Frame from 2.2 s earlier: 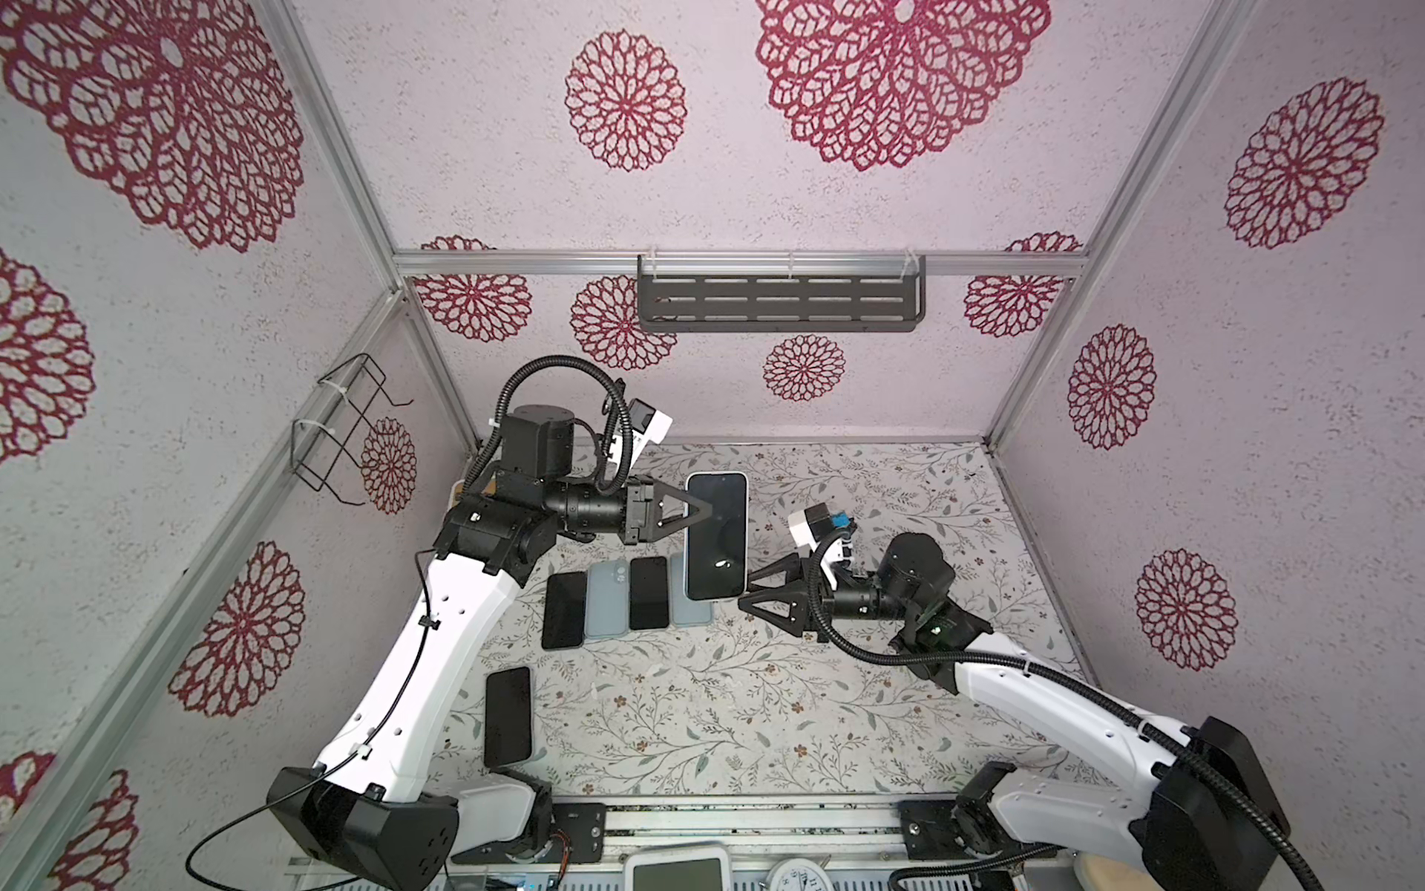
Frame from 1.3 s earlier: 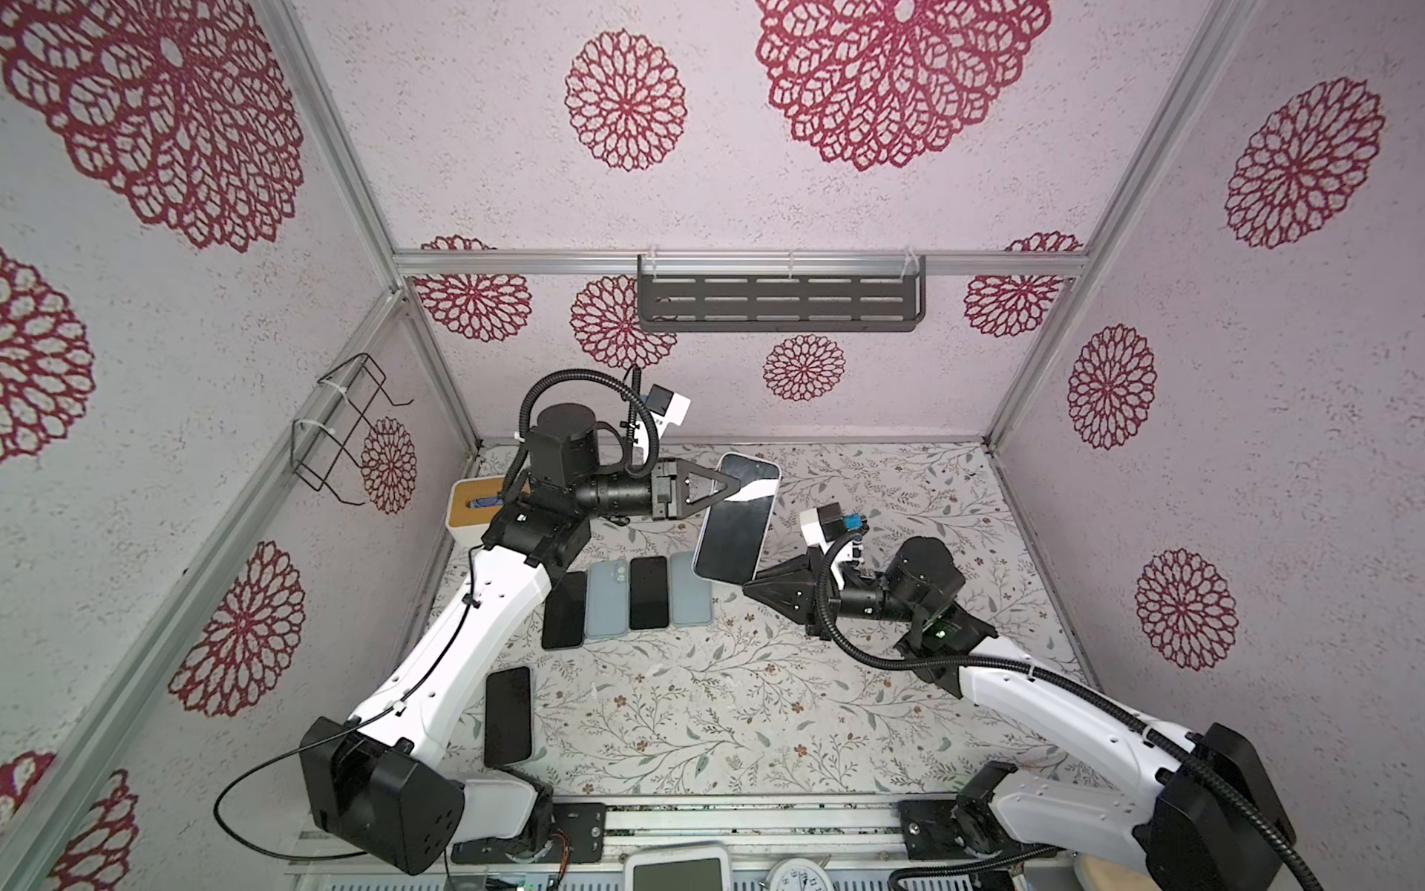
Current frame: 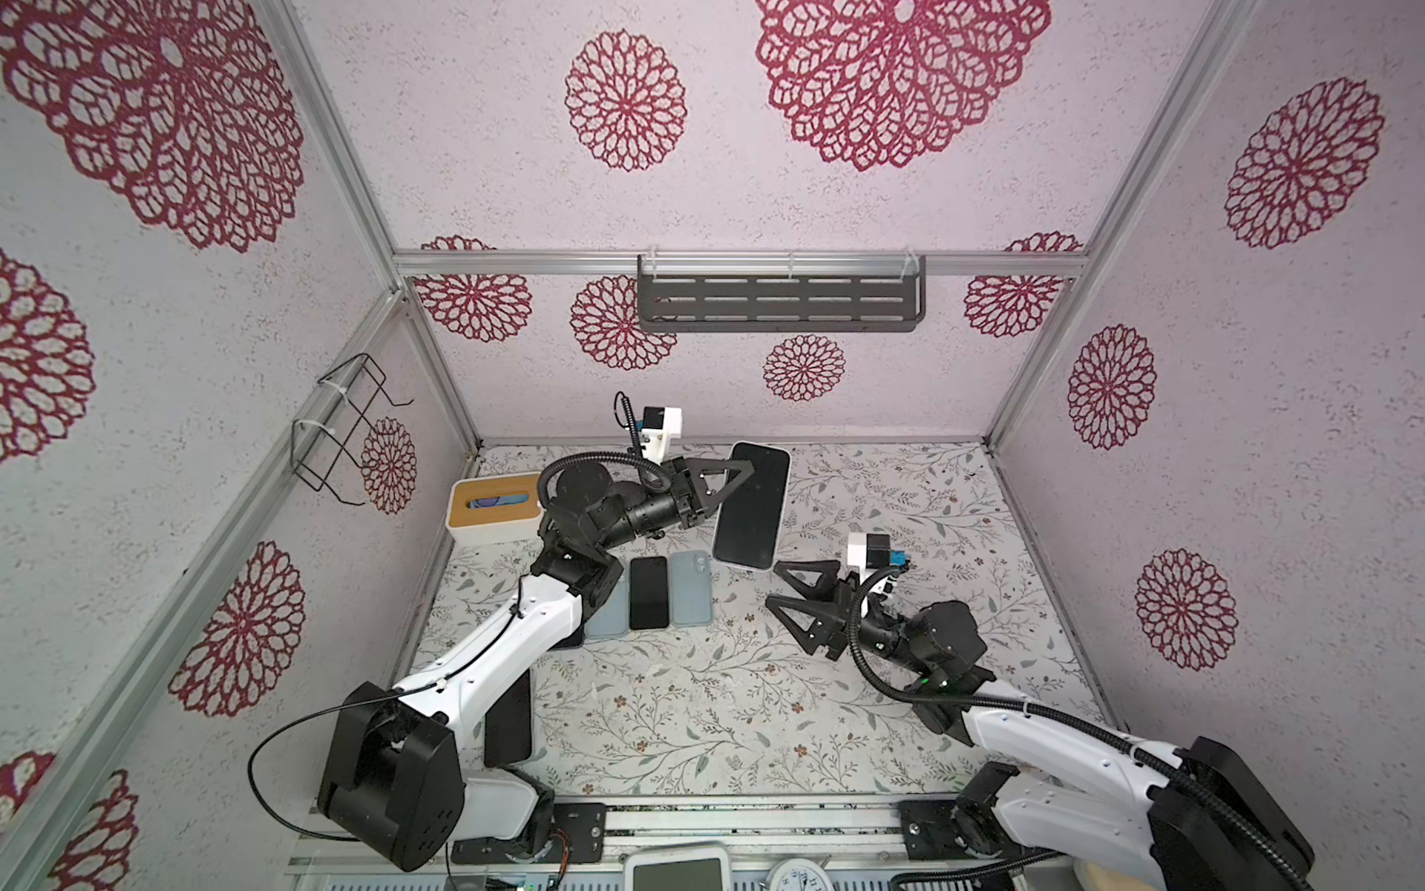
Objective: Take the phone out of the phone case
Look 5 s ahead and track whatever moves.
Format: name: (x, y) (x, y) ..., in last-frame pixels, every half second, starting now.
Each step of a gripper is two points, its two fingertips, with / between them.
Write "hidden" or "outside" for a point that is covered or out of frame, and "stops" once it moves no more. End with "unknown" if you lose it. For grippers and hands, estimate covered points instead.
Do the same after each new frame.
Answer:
black phone: (750, 506) (753, 503) (754, 500) (755, 499) (755, 499) (756, 504) (765, 524) (781, 555) (795, 582) stops
light blue phone case: (750, 506) (753, 503) (754, 500) (755, 499) (755, 499) (756, 504) (765, 524) (782, 555) (798, 582) stops
robot's left gripper: (748, 468)/(749, 466) (751, 466)/(751, 464) (751, 464)/(751, 462) (751, 463)/(751, 461) (751, 463)/(751, 460) (755, 468)/(755, 466) (755, 488)/(758, 482) (747, 536)/(778, 522) (770, 579)/(812, 616) (774, 577)/(800, 613) (789, 591)/(797, 605)
robot's right gripper: (768, 599)/(775, 567) (758, 577)/(762, 552) (757, 572)/(761, 548) (760, 570)/(762, 547) (758, 569)/(758, 548) (760, 554)/(761, 540) (765, 548)/(765, 547) (789, 581)/(790, 582) (801, 589)/(802, 590) stops

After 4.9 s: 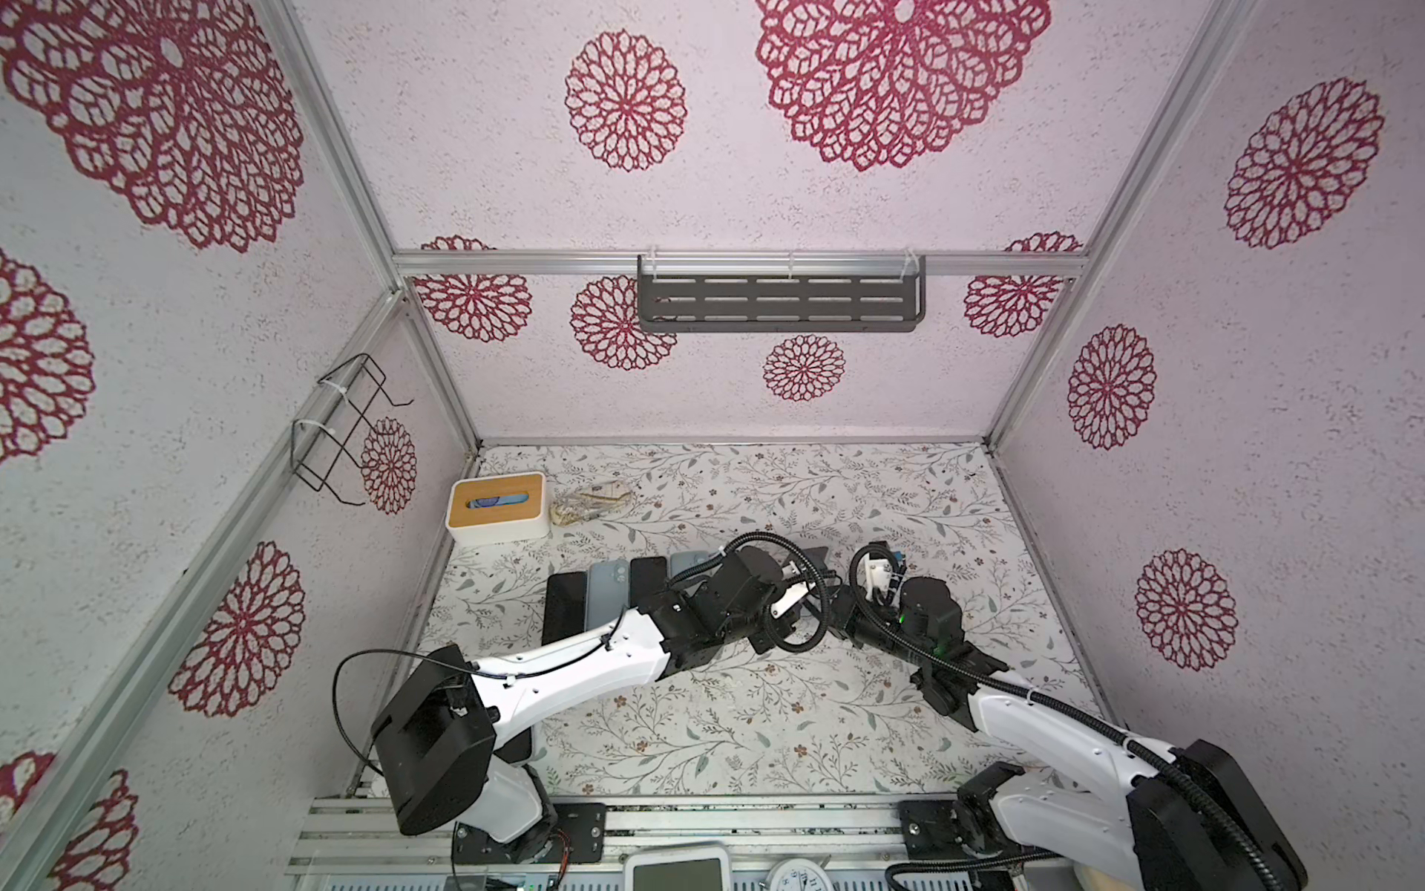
black phone: (799, 588) (801, 592) (788, 595) (766, 595) (744, 595) (735, 595) stops
light blue phone case: (804, 588) (806, 590) (805, 592) (803, 590) (800, 589) (794, 585) (789, 584) (784, 586) (776, 584) stops
robot's left gripper: (785, 588)/(797, 607) (790, 593)/(793, 598) (760, 573)/(764, 578) (739, 588)/(741, 593) (736, 587)/(738, 592) (741, 594)/(742, 598) (740, 608)/(744, 624) (731, 587)/(747, 626) (677, 554)/(725, 588) (592, 553)/(659, 555) (549, 597)/(611, 572)
robot's right gripper: (796, 594)/(797, 595) (795, 599)/(796, 600) (798, 611)/(799, 612) (824, 612)/(825, 613) (809, 620)/(811, 622) (800, 605)/(802, 606) (797, 603)/(799, 604) (797, 605)/(799, 606) (795, 603)/(796, 603) (778, 597)/(780, 597) (763, 583)/(794, 592)

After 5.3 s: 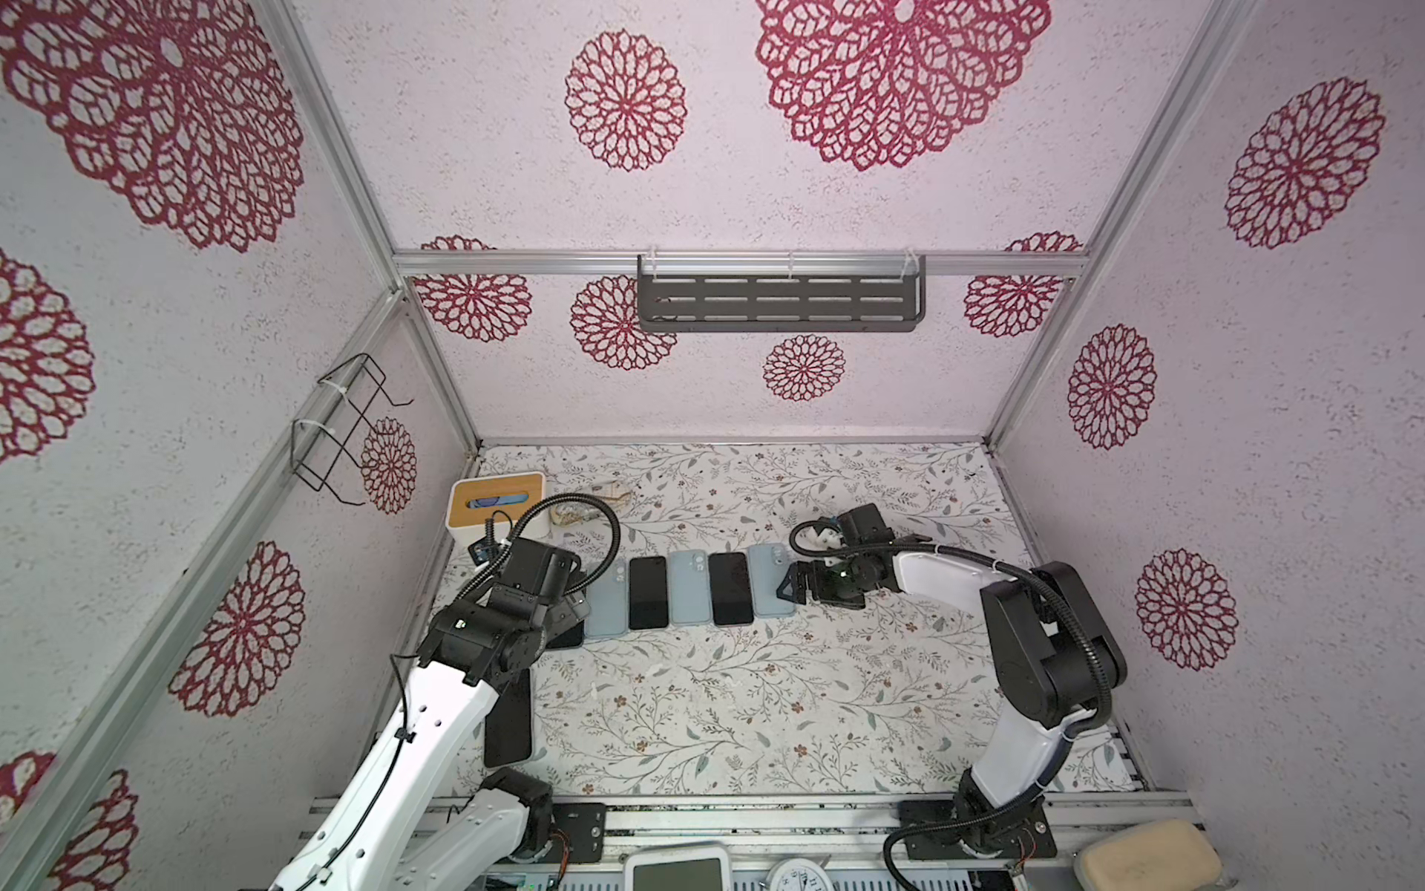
robot's left gripper: (508, 632)/(566, 595) (477, 692)/(530, 643) (490, 744)/(542, 702) (492, 744)/(544, 703) (507, 736)/(554, 686) (510, 738)/(536, 674) (500, 748)/(502, 689) (486, 731)/(485, 721) (466, 754)/(466, 740) (480, 755)/(479, 741) (502, 735)/(501, 724)
robot's right gripper: (779, 593)/(820, 598) (790, 580)/(833, 583) (779, 564)/(817, 569) (776, 560)/(812, 565) (776, 560)/(812, 565) (777, 558)/(814, 563) (781, 563)/(819, 568) (784, 574)/(822, 578) stops

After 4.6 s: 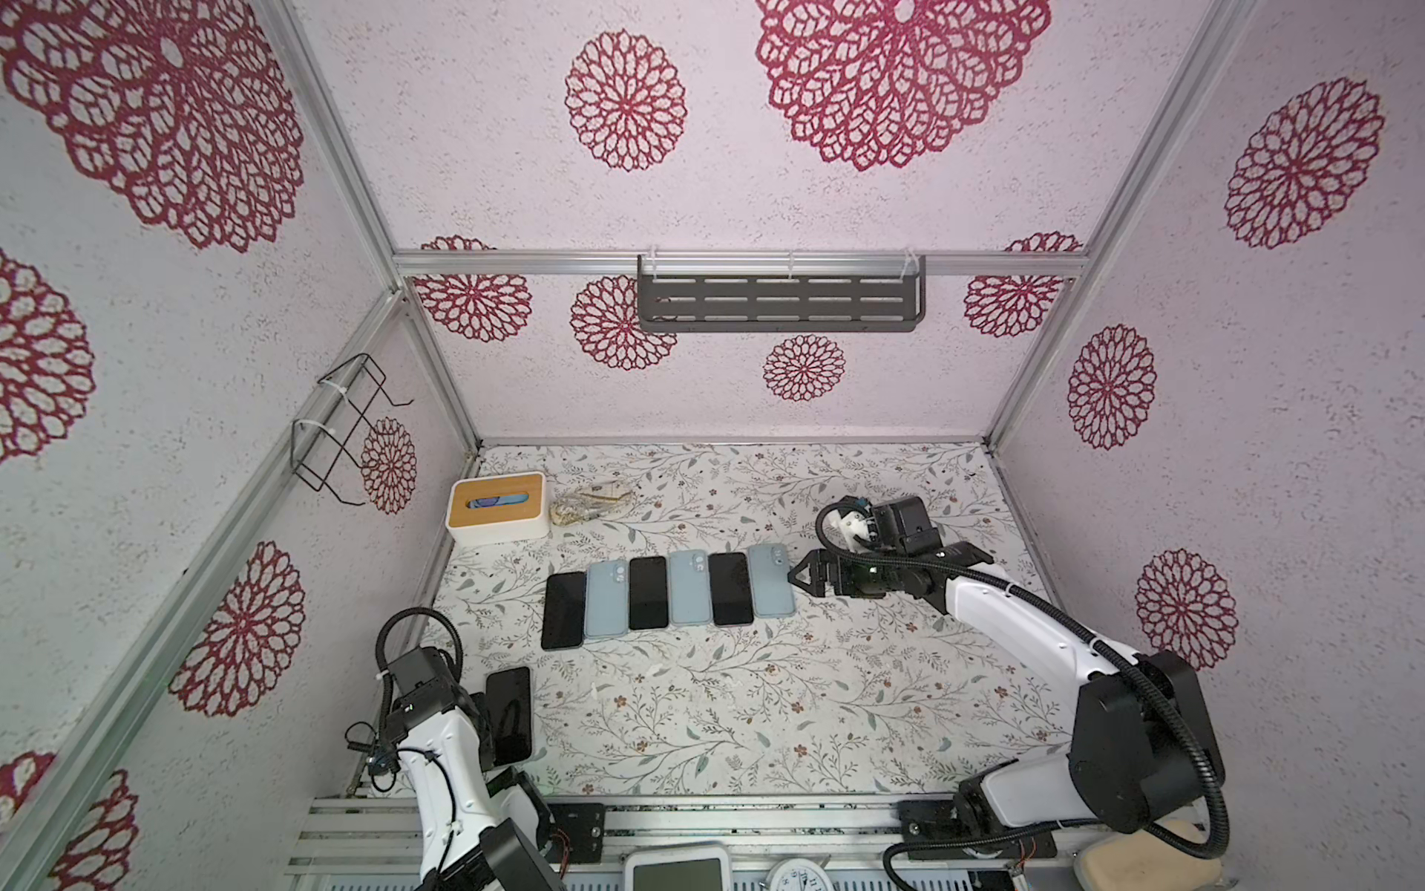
black phone in pale case: (508, 715) (525, 704) (531, 703) (537, 702) (537, 702) (537, 702) (536, 702) (535, 702) (533, 703) (532, 704) (543, 695)
robot's left gripper: (482, 751)/(480, 738) (510, 730)/(509, 719) (512, 718)/(517, 671) (512, 729)/(550, 674) (519, 721)/(563, 673) (518, 720)/(560, 671) (516, 722)/(559, 674) (511, 731)/(555, 683) (513, 730)/(554, 686) (518, 732)/(553, 686) (526, 713)/(553, 676)

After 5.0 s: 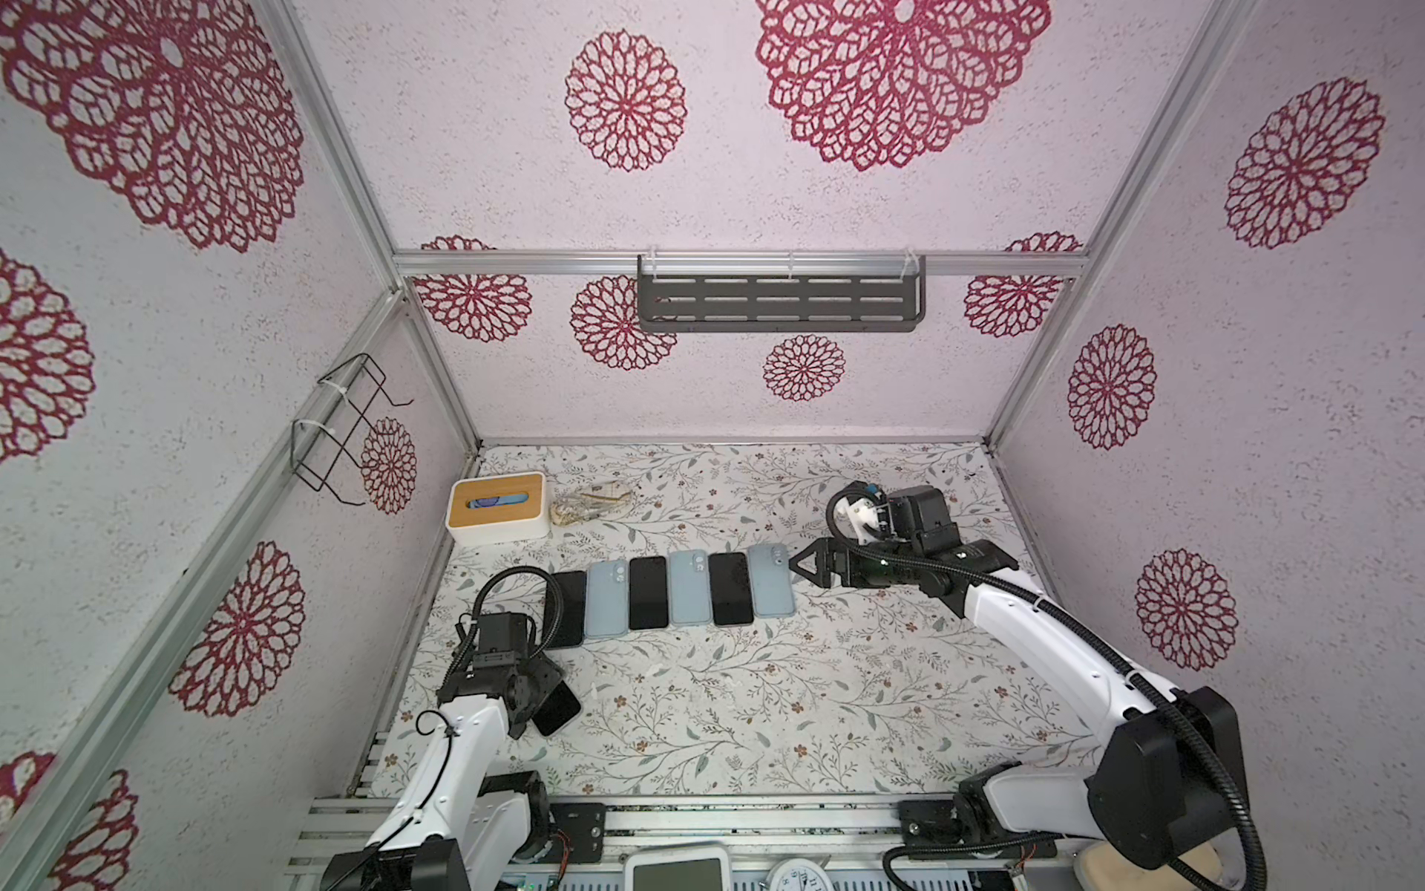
black phone in pale case: (543, 695) (548, 688) (550, 688) (552, 688) (550, 692) (548, 695) (553, 701) (574, 703) (607, 684) (623, 669) (635, 659)
robot's left gripper: (526, 713)/(553, 676) (533, 708)/(567, 664) (539, 710)/(576, 661) (539, 715)/(581, 668) (538, 726)/(578, 678) (541, 723)/(574, 685) (546, 724)/(575, 684) (573, 732)/(601, 691) (608, 705)/(638, 667) (624, 685)/(654, 649) (635, 676)/(666, 640)
robot's right gripper: (791, 564)/(829, 567) (786, 561)/(823, 563) (781, 557)/(815, 558) (776, 552)/(808, 551) (776, 548)/(806, 548) (776, 548)/(806, 547) (773, 552)/(801, 553) (701, 632)/(728, 630) (663, 656)/(683, 655) (658, 666)/(671, 667) (659, 666)/(666, 667)

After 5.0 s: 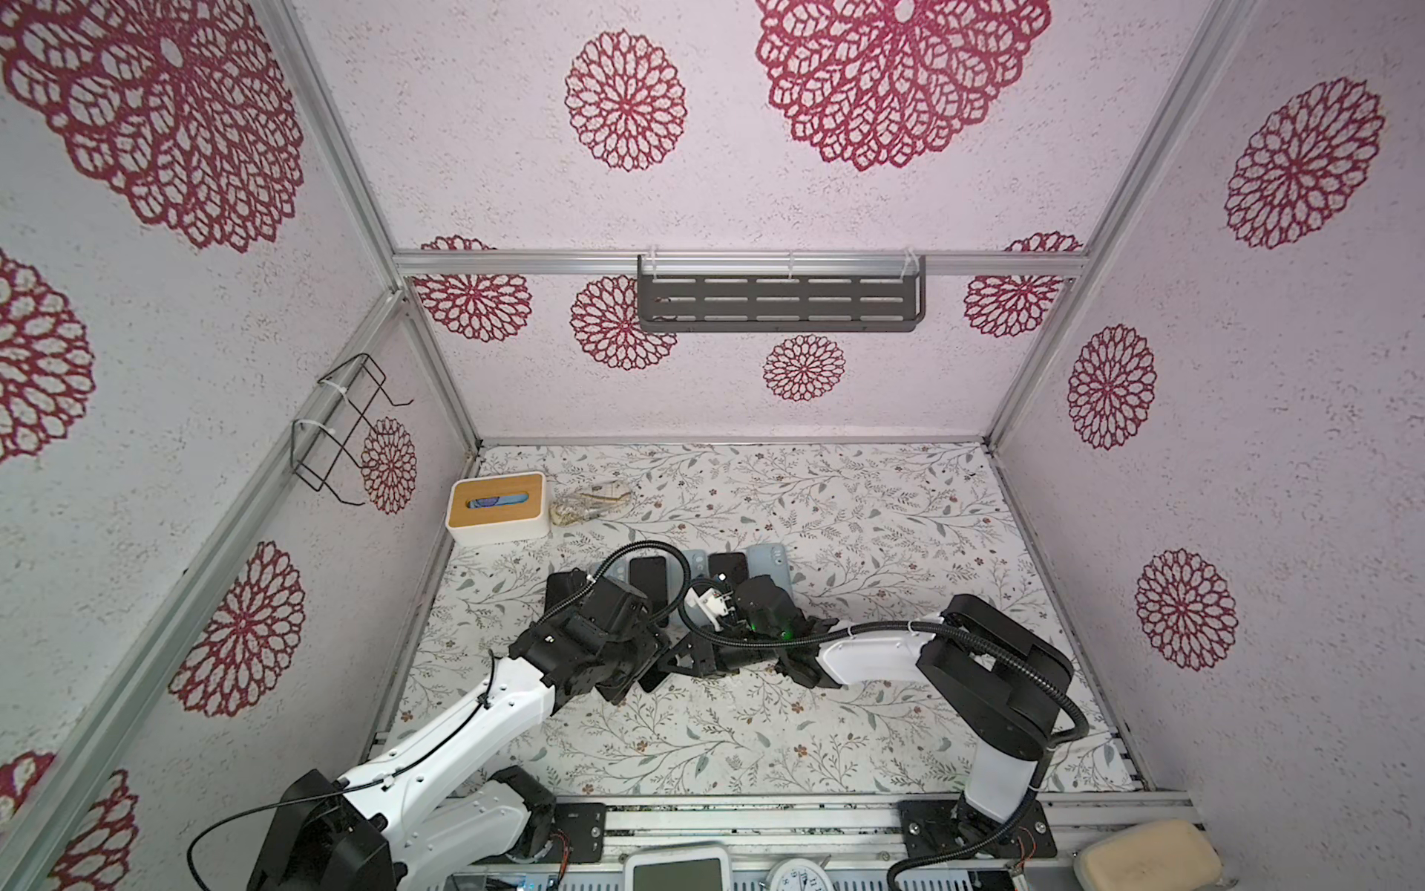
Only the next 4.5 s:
black phone in pale case: (635, 659) (666, 639) (788, 512) (785, 514) (783, 516) (781, 517) (753, 481) (748, 466) stops
robot's left gripper: (635, 676)/(666, 640) (643, 652)/(682, 611) (696, 552)/(728, 535) (743, 523)/(758, 518) (761, 514)/(766, 512) (770, 512)/(770, 512) (737, 481)/(739, 480) (730, 467)/(732, 466) stops
robot's right gripper: (659, 666)/(666, 667) (680, 649)/(682, 649) (800, 546)/(802, 546) (803, 549)/(804, 548) (802, 551)/(803, 550) (802, 556)/(802, 555) (809, 556)/(811, 543) (778, 553)/(776, 532) (778, 542)/(776, 525) (775, 529)/(772, 519)

